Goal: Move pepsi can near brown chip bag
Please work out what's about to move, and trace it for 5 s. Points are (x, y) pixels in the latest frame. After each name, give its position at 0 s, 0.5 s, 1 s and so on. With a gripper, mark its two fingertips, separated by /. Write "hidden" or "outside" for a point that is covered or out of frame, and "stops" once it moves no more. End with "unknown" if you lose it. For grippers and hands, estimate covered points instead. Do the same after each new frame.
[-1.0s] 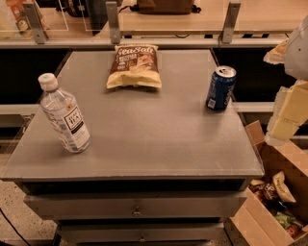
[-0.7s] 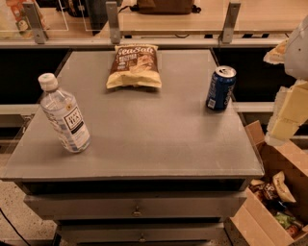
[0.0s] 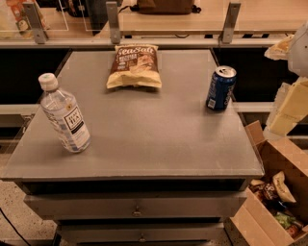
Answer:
blue pepsi can: (221, 88) (221, 88) (221, 88) (221, 88) (221, 88) (221, 88) (210, 93) (200, 88) (196, 88) (184, 81) (174, 74)
robot gripper with yellow fingers: (269, 135)/(266, 54) (260, 125)/(263, 53) (252, 117)/(261, 56) (247, 115)/(257, 61) (237, 116)/(247, 66) (223, 115)/(232, 71) (209, 106)/(216, 81) (199, 101)/(205, 78) (195, 100)/(201, 77) (184, 93)/(189, 70) (174, 85)/(179, 62)

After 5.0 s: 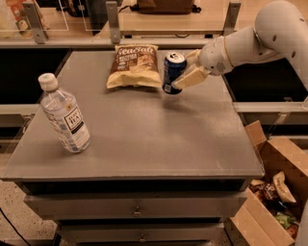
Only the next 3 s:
blue pepsi can: (174, 74) (175, 66) (177, 63) (178, 62) (181, 65) (182, 64) (176, 64)
robot gripper with yellow fingers: (174, 85)/(179, 62) (174, 78)/(181, 56) (174, 74)/(182, 54) (175, 73)/(183, 53) (178, 75)/(186, 56) (176, 78)/(185, 57) (166, 87)/(179, 53)

